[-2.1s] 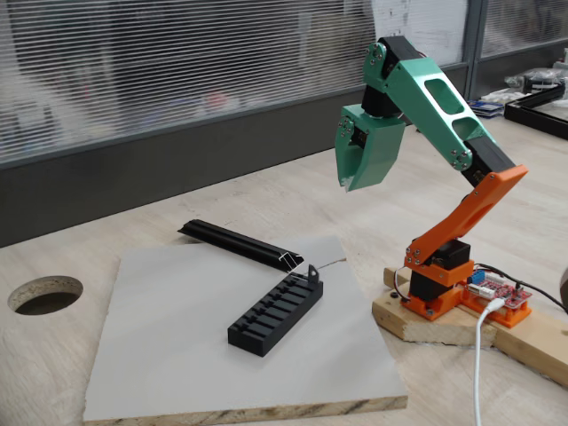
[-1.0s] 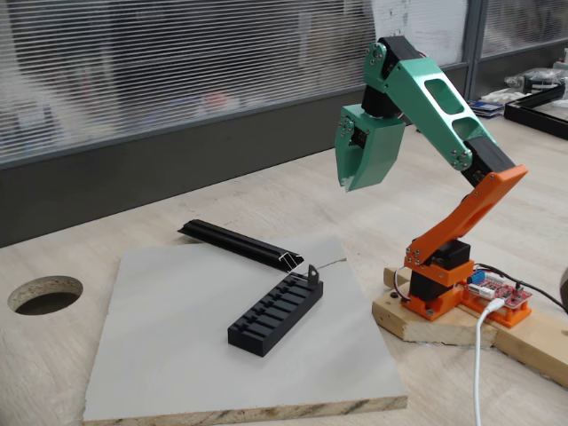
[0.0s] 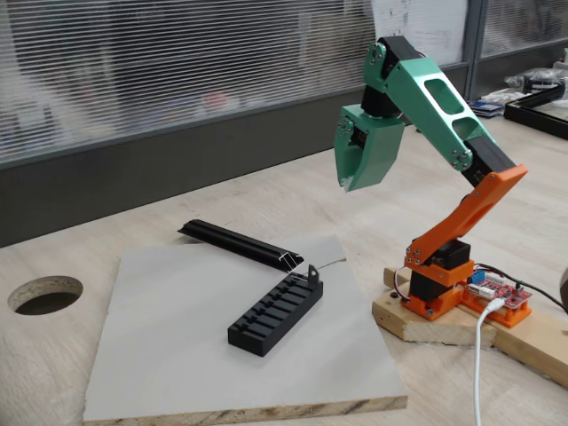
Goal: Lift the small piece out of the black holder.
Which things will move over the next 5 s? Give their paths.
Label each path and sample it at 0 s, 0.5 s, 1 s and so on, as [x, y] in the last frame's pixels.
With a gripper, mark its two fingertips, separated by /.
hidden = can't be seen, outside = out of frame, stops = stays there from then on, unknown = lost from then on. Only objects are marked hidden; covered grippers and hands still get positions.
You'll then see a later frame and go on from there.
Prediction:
gripper: [367, 198]/[370, 197] [367, 198]/[370, 197] [344, 223]/[346, 222] [337, 232]/[340, 232] [338, 231]/[341, 232] [338, 231]/[341, 232] [359, 251]/[361, 251] [356, 272]/[359, 272] [348, 262]/[350, 263] [341, 259]/[343, 260] [341, 259]/[343, 260]

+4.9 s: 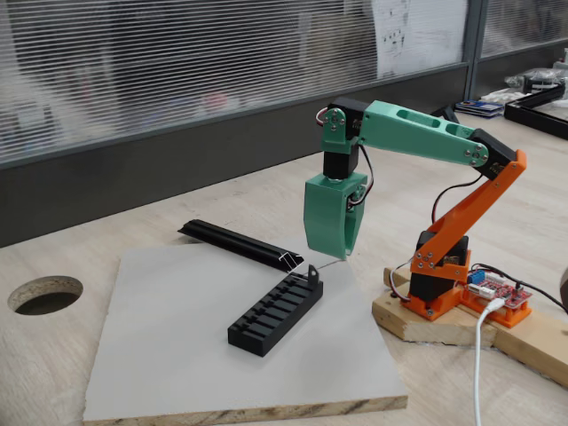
gripper: [341, 259]/[343, 260] [342, 262]/[362, 269] [332, 263]/[360, 273] [332, 278]/[359, 288] [324, 281]/[351, 291] [331, 292]/[358, 301] [332, 293]/[359, 303] [333, 294]/[360, 303] [333, 293]/[340, 296] [333, 292]/[334, 292] [335, 288]/[335, 288]

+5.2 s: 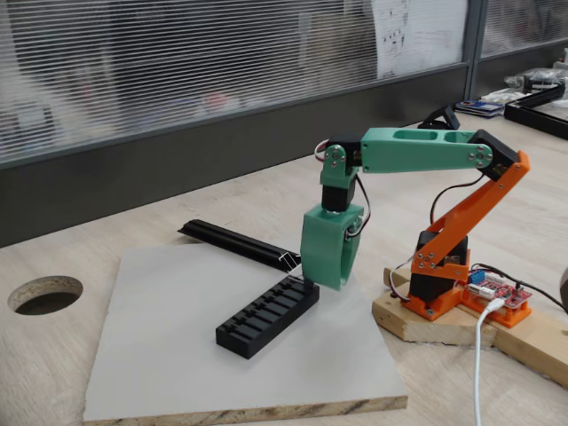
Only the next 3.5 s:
small metal bracket: [307, 280] [284, 258] [260, 193] [254, 160] [256, 139] [258, 122] stops
gripper: [333, 286]/[334, 286] [317, 267]/[317, 268] [286, 211]/[287, 212] [275, 175]/[276, 175] [275, 173]/[275, 174] [277, 151]/[277, 152] stops

